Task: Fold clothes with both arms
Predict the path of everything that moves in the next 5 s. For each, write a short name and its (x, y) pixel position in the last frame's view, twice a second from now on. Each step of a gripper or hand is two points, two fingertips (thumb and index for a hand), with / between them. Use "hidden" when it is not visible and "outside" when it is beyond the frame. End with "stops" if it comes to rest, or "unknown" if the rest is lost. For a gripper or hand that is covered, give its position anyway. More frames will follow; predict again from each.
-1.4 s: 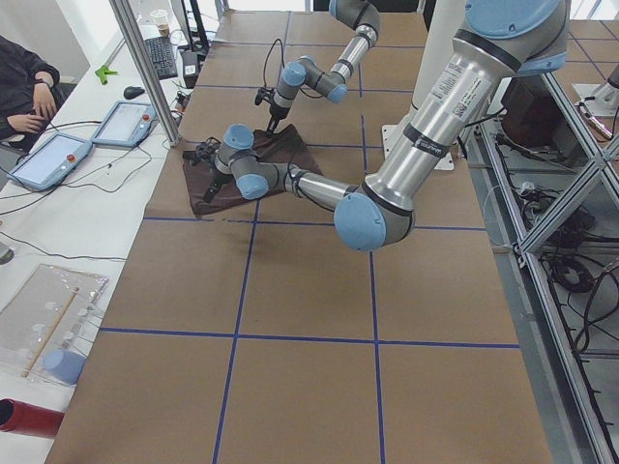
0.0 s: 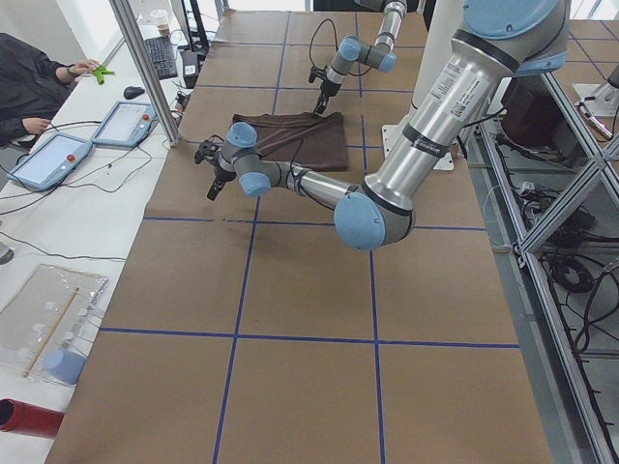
robot's left gripper: (212, 199)/(223, 181) (213, 199)/(224, 181) (213, 199)/(225, 182) (214, 199)/(225, 182) (214, 199)/(225, 181) (215, 198)/(226, 181) (232, 185)/(241, 166) (293, 167)/(294, 146) (332, 163)/(329, 151) (345, 166)/(341, 154) (347, 168)/(344, 157)
robot's right gripper: (314, 118)/(315, 114) (323, 119)/(322, 108) (326, 121)/(325, 115) (325, 117)/(325, 117) (326, 113)/(326, 113) (328, 115)/(328, 110) (324, 108)/(323, 100) (315, 99)/(316, 93) (311, 95)/(313, 90) stops

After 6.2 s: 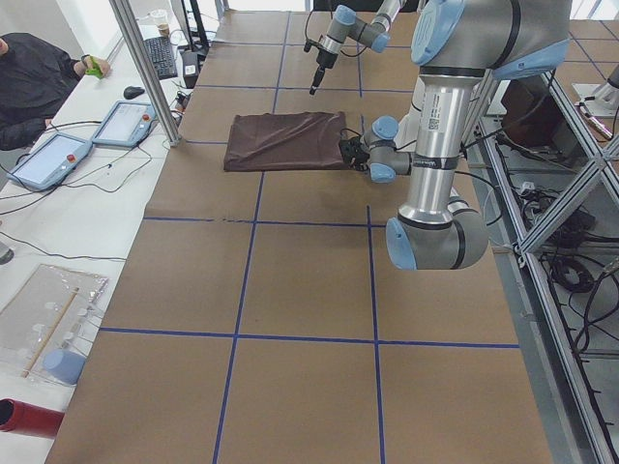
human hand on the right: (91, 67)/(102, 74) (91, 67)/(102, 74) (91, 67)/(101, 74) (89, 67)/(99, 74) (90, 66)/(100, 73) (90, 65)/(101, 71) (91, 63)/(102, 68) (92, 61)/(103, 64) (93, 59)/(103, 59) (92, 60)/(102, 62) (91, 62)/(101, 66)
robot's right gripper: (311, 95)/(312, 89) (311, 95)/(312, 89) (311, 95)/(312, 89) (311, 95)/(312, 89) (311, 95)/(313, 89) (311, 95)/(313, 89) (314, 99)/(322, 93) (328, 114)/(338, 107) (332, 121)/(341, 114) (331, 124)/(340, 117) (330, 126)/(339, 119)

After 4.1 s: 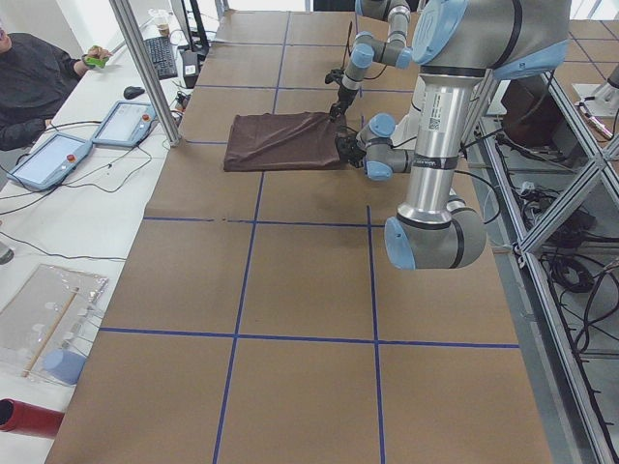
dark brown garment: (286, 141) (286, 141) (286, 141) (287, 141) (287, 141) (296, 139) (307, 137) (318, 135) (316, 138) (311, 142) (310, 145)
human hand on the right: (93, 59)/(103, 59) (92, 61)/(102, 63) (91, 62)/(101, 67) (91, 63)/(101, 68) (92, 62)/(101, 66) (91, 63)/(100, 67) stops
robot's left gripper: (346, 159)/(346, 159) (347, 159)/(346, 158) (347, 159)/(346, 158) (346, 159)/(346, 158) (347, 159)/(347, 158) (347, 157)/(347, 157) (353, 138)/(353, 137) (367, 113)/(367, 112) (356, 116)/(356, 116) (326, 128)/(326, 127) (306, 141)/(305, 140)
robot's right gripper: (332, 121)/(341, 115) (331, 124)/(340, 117) (330, 126)/(339, 119) (331, 127)/(339, 120) (332, 125)/(335, 123) (332, 123)/(332, 123) (334, 109)/(334, 109) (353, 88)/(354, 87) (342, 94)/(342, 94) (315, 106)/(316, 106) (305, 118)/(306, 117)

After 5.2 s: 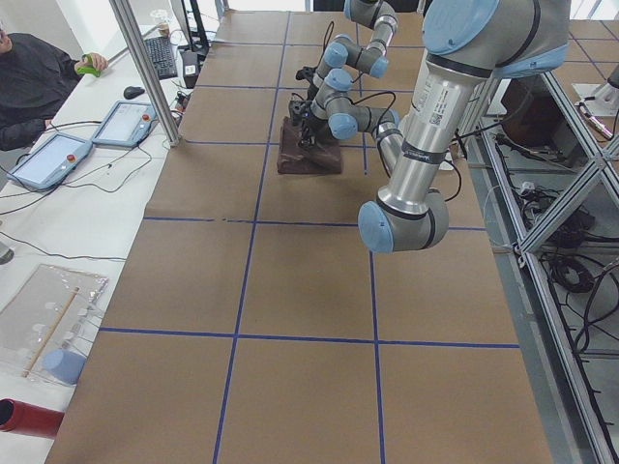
robot's left gripper: (300, 145)/(300, 144) (291, 156)/(291, 155) (289, 160)/(289, 160) (292, 159)/(293, 146) (291, 160)/(293, 141) (291, 161)/(293, 141) (292, 161)/(294, 141) (292, 163)/(295, 144) (291, 170)/(293, 152) (292, 173)/(293, 155) (279, 181)/(280, 164)
robot's right gripper: (303, 120)/(304, 120) (303, 121)/(303, 121) (302, 122)/(303, 121) (298, 122)/(303, 118) (308, 131)/(315, 120) (304, 133)/(308, 120) (286, 125)/(290, 110) (274, 115)/(278, 100) (268, 103)/(273, 89) stops

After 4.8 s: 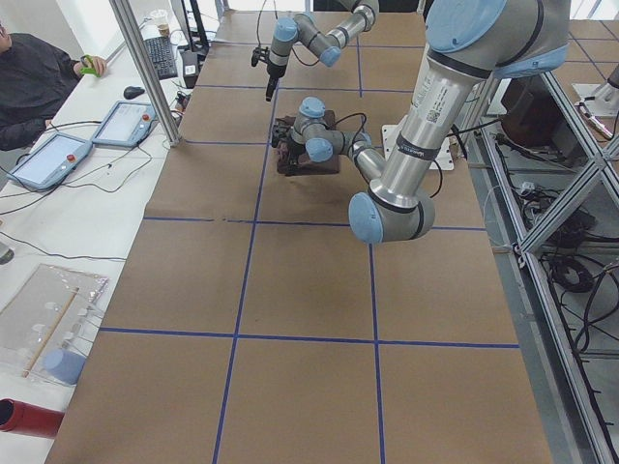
robot's left gripper: (287, 176)/(288, 158) (271, 188)/(272, 171) (262, 189)/(264, 172) (264, 179)/(267, 161) (281, 177)/(289, 158) (293, 203)/(306, 183) (299, 264)/(305, 237) (325, 309)/(329, 277) (326, 308)/(329, 275) (323, 306)/(327, 273) (327, 312)/(330, 279)
robot's right gripper: (268, 101)/(273, 88) (268, 101)/(273, 88) (269, 101)/(273, 88) (278, 93)/(281, 81) (291, 56)/(290, 46) (311, 20)/(309, 11) (331, 12)/(331, 3) stops

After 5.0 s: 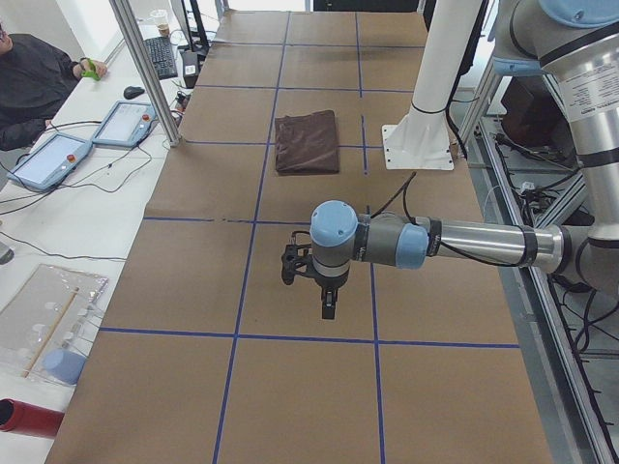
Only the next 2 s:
robot's left gripper: (328, 313)/(331, 280) (330, 319)/(332, 286) (330, 321)/(331, 287) (328, 326)/(329, 292) (326, 327)/(327, 293)

